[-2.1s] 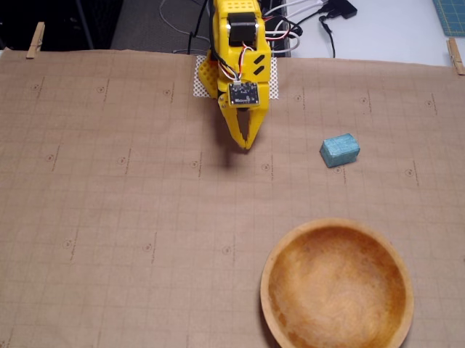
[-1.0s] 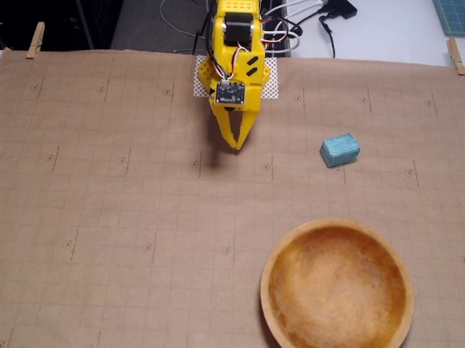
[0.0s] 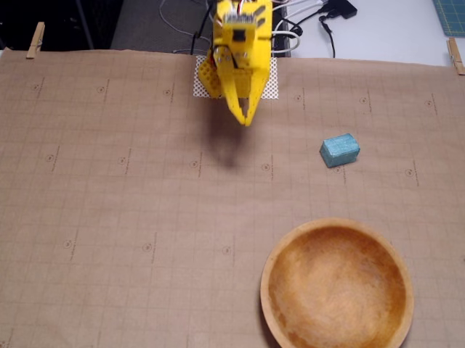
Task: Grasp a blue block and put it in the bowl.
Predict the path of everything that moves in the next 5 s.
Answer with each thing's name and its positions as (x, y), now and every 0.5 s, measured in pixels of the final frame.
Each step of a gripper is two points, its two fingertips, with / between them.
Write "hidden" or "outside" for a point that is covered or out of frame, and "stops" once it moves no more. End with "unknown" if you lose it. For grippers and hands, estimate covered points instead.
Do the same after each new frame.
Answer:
gripper: (246, 125)/(246, 125) (284, 123)/(284, 123) (323, 143)/(305, 151) (345, 125)/(297, 156) (357, 112)/(311, 150) (352, 112)/(307, 149) (355, 99)/(311, 145) (351, 102)/(307, 147) (346, 117)/(306, 159) (352, 126)/(317, 169) (349, 133)/(312, 175)

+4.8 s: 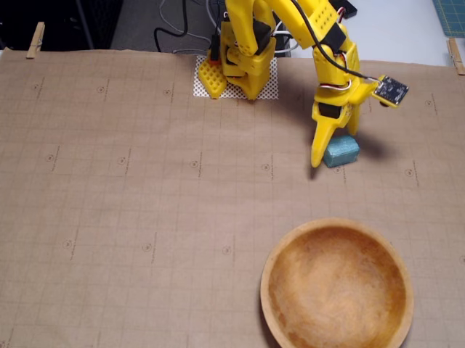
blue block: (340, 150) (340, 150) (340, 150) (341, 151) (346, 150) (352, 149) (371, 137) (392, 122) (355, 120) (291, 166) (338, 214)
gripper: (350, 131)/(317, 174) (353, 137)/(305, 172) (354, 138)/(298, 165) (353, 140)/(296, 166) (355, 147)/(311, 167) (363, 150)/(338, 162) (365, 149)/(344, 159) (403, 127)/(382, 144) (373, 124)/(345, 139) (308, 174)/(275, 180) (359, 219)/(328, 228)

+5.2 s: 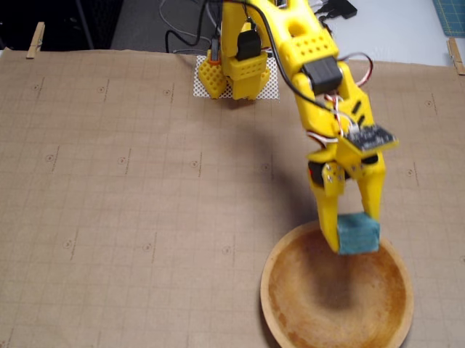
blue block: (357, 233) (353, 287) (341, 305) stops
gripper: (371, 237)/(341, 248) (369, 294)/(340, 303) (362, 305)/(310, 320) (372, 275)/(311, 293) (354, 139)/(338, 143) (289, 103)/(289, 103) (240, 127)/(240, 127) (231, 149)/(231, 149) stops

